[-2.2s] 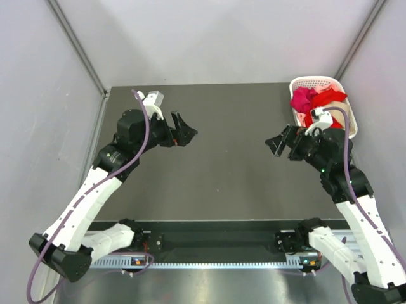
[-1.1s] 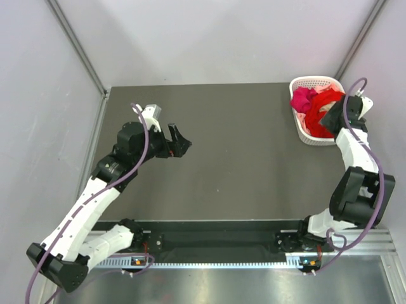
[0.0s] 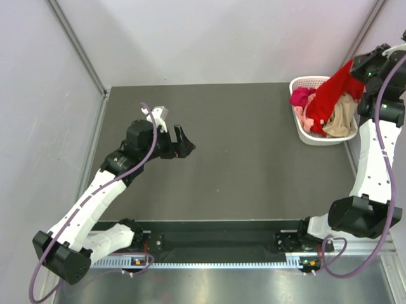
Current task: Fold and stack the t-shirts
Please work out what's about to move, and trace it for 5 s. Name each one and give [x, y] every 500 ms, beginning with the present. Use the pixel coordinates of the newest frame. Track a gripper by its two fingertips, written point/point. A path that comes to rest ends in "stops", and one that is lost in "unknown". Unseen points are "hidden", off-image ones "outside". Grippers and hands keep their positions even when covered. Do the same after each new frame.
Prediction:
red t-shirt: [332, 96] [322, 87] [275, 122] [239, 163] [226, 184] [226, 184] [227, 182] [216, 172] [208, 164] [205, 144] [209, 134]
robot's left gripper: [176, 146]/[194, 146] [172, 138]/[188, 134] [164, 132]/[181, 127] [156, 145]/[172, 137] [176, 184]/[192, 181] [184, 201]/[199, 197] [192, 194]/[192, 194] [166, 137]/[166, 137] [176, 129]/[176, 129] [153, 107]/[153, 107] [154, 101]/[154, 101]
robot's right gripper: [357, 57]/[357, 57] [326, 27]/[326, 27] [314, 14]/[314, 14] [250, 103]/[253, 104] [256, 153]/[266, 155] [224, 186]/[236, 183] [229, 185]/[229, 185] [271, 165]/[271, 165] [278, 180]/[278, 180] [296, 134]/[296, 134] [304, 116]/[304, 116]

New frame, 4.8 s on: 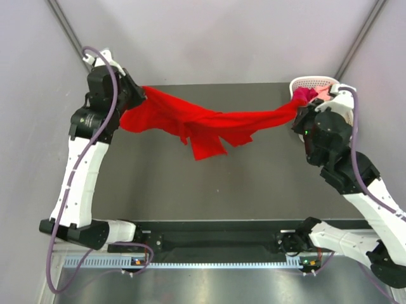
red t-shirt: [202, 122] [217, 147] [224, 146] [226, 147] [226, 147] [226, 147] [225, 146] [222, 146] stops
robot's left gripper: [143, 91]/[143, 91] [175, 116]/[175, 116] [162, 124]/[173, 120] [196, 159]/[207, 160] [185, 164]/[195, 164] [187, 162]/[195, 161] [186, 159]/[186, 159] [174, 145]/[174, 145] [168, 144]/[175, 142] [162, 157]/[170, 154] [165, 150]/[171, 145]
robot's right gripper: [302, 107]/[302, 107] [303, 134]/[303, 134] [298, 137]/[304, 139] [287, 143]/[292, 145] [280, 146]/[285, 148] [276, 146]/[280, 148] [278, 148]/[282, 149] [286, 153]/[291, 155] [283, 152]/[288, 154] [279, 149]/[284, 151] [278, 151]/[283, 153]

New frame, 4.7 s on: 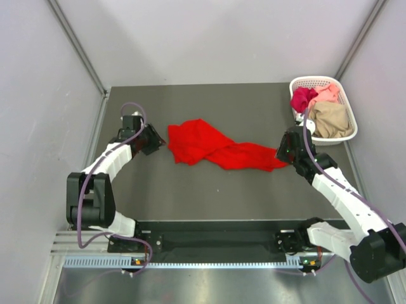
red t-shirt: [219, 147] [219, 147] [219, 147] [219, 147] [219, 147] [218, 147] [219, 148] [218, 148] [208, 147] stops
robot's left gripper: [160, 148]/[166, 143] [168, 156]/[173, 151] [168, 152]/[173, 148] [167, 149]/[171, 146] [170, 147]/[171, 146] [155, 136]/[155, 136] [149, 149]/[149, 149] [148, 149]/[148, 149] [136, 122]/[136, 122] [137, 123]/[137, 123] [138, 125]/[138, 125]
robot's right gripper: [279, 151]/[283, 152] [278, 151]/[283, 152] [279, 150]/[283, 152] [279, 150]/[284, 151] [279, 149]/[284, 151] [292, 153]/[297, 156] [296, 140]/[301, 143] [288, 143]/[294, 146] [291, 134]/[291, 134] [282, 133]/[288, 136] [280, 141]/[280, 141]

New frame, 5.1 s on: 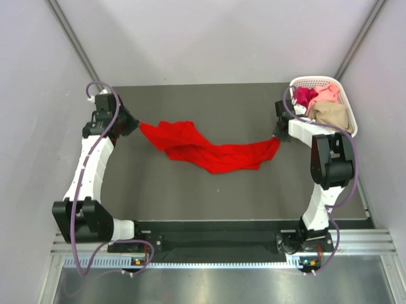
red t-shirt: [206, 147] [203, 149] [203, 151] [206, 153] [206, 151] [200, 135] [211, 153] [214, 153] stops
robot's left gripper: [138, 123]/[138, 123] [127, 127]/[127, 127] [125, 144]/[125, 144] [124, 139]/[124, 139] [130, 135]/[130, 135] [124, 115]/[124, 115] [130, 154]/[130, 154] [133, 152]/[133, 152] [136, 153]/[136, 153] stops
robot's right gripper: [281, 139]/[281, 139] [301, 138]/[301, 138] [294, 177]/[296, 178] [273, 156]/[282, 159] [265, 156]/[265, 156] [276, 134]/[276, 134] [275, 171]/[284, 174] [259, 119]/[265, 123] [253, 124]/[259, 128] [249, 123]/[254, 127] [254, 127]/[254, 127]

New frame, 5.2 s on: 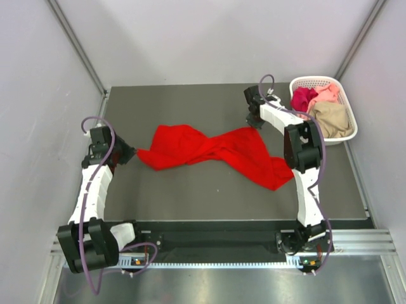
red t-shirt: [216, 153] [225, 131] [200, 144] [215, 164] [208, 125] [206, 102] [216, 125] [222, 148] [222, 152] stops
robot's left gripper: [136, 151]/[136, 151] [120, 112]/[120, 112] [89, 103]/[89, 103] [88, 91]/[88, 91] [114, 42]/[114, 42] [95, 40]/[95, 40] [135, 156]/[135, 156] [127, 171]/[127, 171] [131, 160]/[131, 160] [142, 160]/[142, 160] [157, 132]/[157, 132]
robot's right gripper: [255, 126]/[255, 126] [281, 86]/[281, 86] [353, 119]/[353, 119] [349, 109]/[349, 109] [274, 41]/[274, 41] [305, 46]/[305, 46] [296, 155]/[296, 155] [298, 172]/[298, 172] [299, 174]/[299, 174] stops

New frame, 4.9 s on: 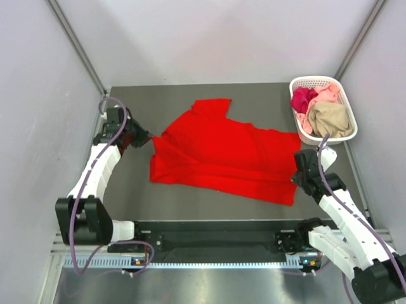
robot's left gripper: [153, 136]/[153, 136] [168, 125]/[168, 125] [176, 121]/[180, 119] [153, 142]/[162, 139] [156, 154]/[156, 154] [132, 167]/[132, 167] [144, 165]/[150, 161] [148, 172]/[153, 169] [150, 169]/[150, 169] [134, 176]/[134, 176] [132, 173]/[137, 167]
robot's right gripper: [301, 177]/[301, 177] [304, 176]/[304, 176] [302, 175]/[306, 177] [282, 160]/[289, 163] [280, 159]/[286, 162] [279, 163]/[285, 165] [278, 163]/[285, 166] [278, 163]/[284, 165] [278, 163]/[284, 165] [277, 167]/[283, 169] [276, 169]/[282, 172]

